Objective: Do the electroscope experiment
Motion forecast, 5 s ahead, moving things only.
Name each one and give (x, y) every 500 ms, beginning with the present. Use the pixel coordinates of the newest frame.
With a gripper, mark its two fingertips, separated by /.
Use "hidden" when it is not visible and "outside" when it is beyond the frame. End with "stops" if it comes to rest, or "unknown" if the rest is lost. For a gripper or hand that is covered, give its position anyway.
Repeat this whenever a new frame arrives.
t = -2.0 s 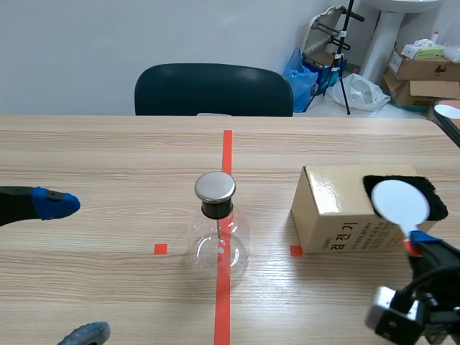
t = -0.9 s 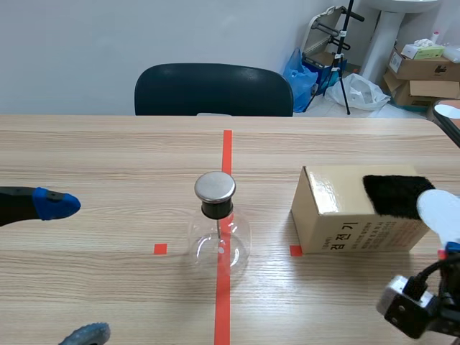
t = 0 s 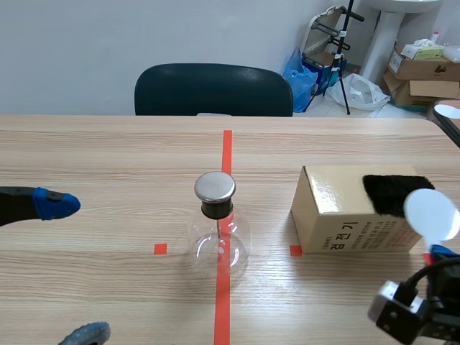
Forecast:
white paddle with red handle: (433, 221) (440, 221) (429, 219) (417, 217) (407, 191) (398, 149) (344, 158) (312, 158) (303, 160) (300, 164) (300, 165)
robot's left gripper: (80, 214)/(103, 325) (80, 214)/(103, 325) (80, 214)/(103, 325) (80, 214)/(103, 325) (80, 214)/(103, 325) (130, 269)/(130, 269) (155, 258)/(155, 258) (168, 253)/(168, 253) stops
robot's right gripper: (419, 258)/(420, 257) (438, 259)/(439, 258) (417, 252)/(418, 251) (414, 254)/(415, 253) (423, 241)/(423, 240) (406, 179)/(406, 178) (350, 190)/(351, 189) (316, 186)/(316, 185) (311, 190)/(312, 189) (310, 193)/(310, 192) (310, 193)/(310, 192)

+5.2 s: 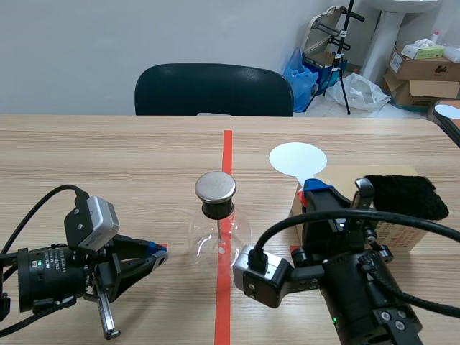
white paddle with red handle: (300, 165) (300, 165) (300, 165) (300, 165) (300, 165) (300, 165) (286, 166) (250, 170) (223, 181) (218, 184) (238, 176)
robot's right gripper: (310, 193)/(310, 192) (310, 193)/(310, 192) (310, 193)/(310, 192) (310, 193)/(310, 192) (310, 193)/(310, 192) (310, 193)/(310, 192) (306, 190)/(306, 189) (267, 199)/(267, 199) (240, 212)/(240, 211) stops

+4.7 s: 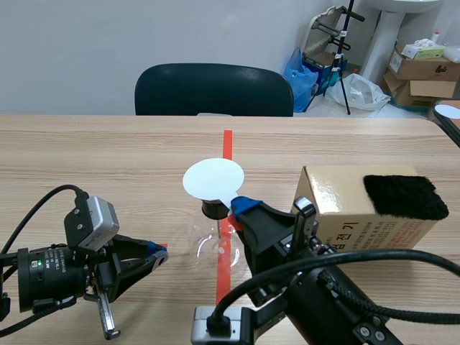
white paddle with red handle: (218, 184) (252, 171) (267, 167) (277, 164) (287, 161) (267, 167) (246, 174) (226, 180) (286, 166) (322, 158) (320, 158)
robot's right gripper: (239, 213)/(239, 212) (261, 202)/(261, 201) (331, 186)/(331, 185) (351, 186)/(352, 185) (298, 191)/(298, 190) (250, 208)/(250, 207) (244, 211)/(244, 210) (247, 209)/(247, 208) (308, 189)/(308, 188) (329, 186)/(330, 185) (327, 186)/(328, 185)

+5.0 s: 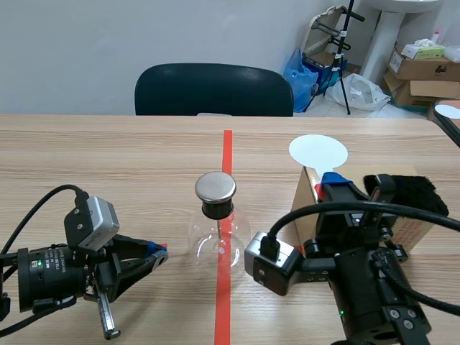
white paddle with red handle: (320, 158) (320, 158) (320, 158) (320, 158) (320, 158) (320, 158) (320, 158) (322, 158) (277, 164) (243, 174) (221, 183)
robot's right gripper: (327, 186)/(328, 185) (327, 186)/(328, 185) (327, 186)/(328, 185) (327, 186)/(328, 185) (327, 186)/(328, 185) (327, 186)/(328, 185) (327, 186)/(328, 185) (329, 186)/(329, 185) (290, 192)/(290, 192) (249, 208)/(249, 207) (242, 212)/(242, 211)

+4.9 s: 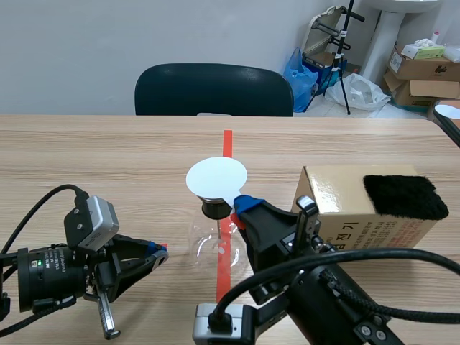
white paddle with red handle: (221, 183) (221, 183) (221, 183) (221, 183) (221, 183) (221, 183) (221, 183) (221, 183) (239, 175) (273, 165) (325, 158)
robot's right gripper: (242, 212)/(242, 211) (242, 212)/(242, 211) (242, 212)/(242, 211) (242, 212)/(242, 211) (242, 212)/(242, 211) (242, 212)/(242, 211) (242, 212)/(242, 211) (242, 212)/(242, 211) (243, 211)/(243, 210) (284, 194)/(284, 193) (336, 186)/(336, 185)

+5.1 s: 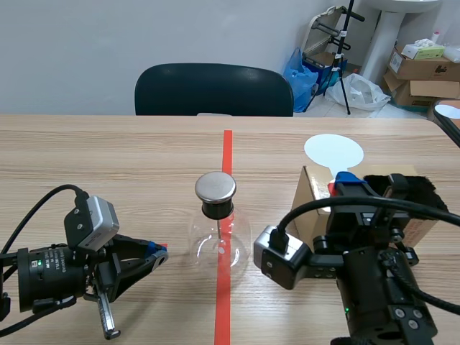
white paddle with red handle: (335, 157) (336, 157) (278, 166) (234, 177) (222, 182) (223, 181) (245, 173) (303, 161) (334, 158) (317, 160) (266, 166)
robot's right gripper: (340, 186)/(341, 185) (342, 186)/(342, 185) (292, 192)/(292, 191) (253, 206)/(253, 205) (241, 212)/(241, 211) (241, 212)/(241, 211) (259, 203)/(259, 202) (313, 188)/(313, 187) (344, 186)/(344, 185) (328, 186)/(328, 185) (270, 199)/(270, 198)

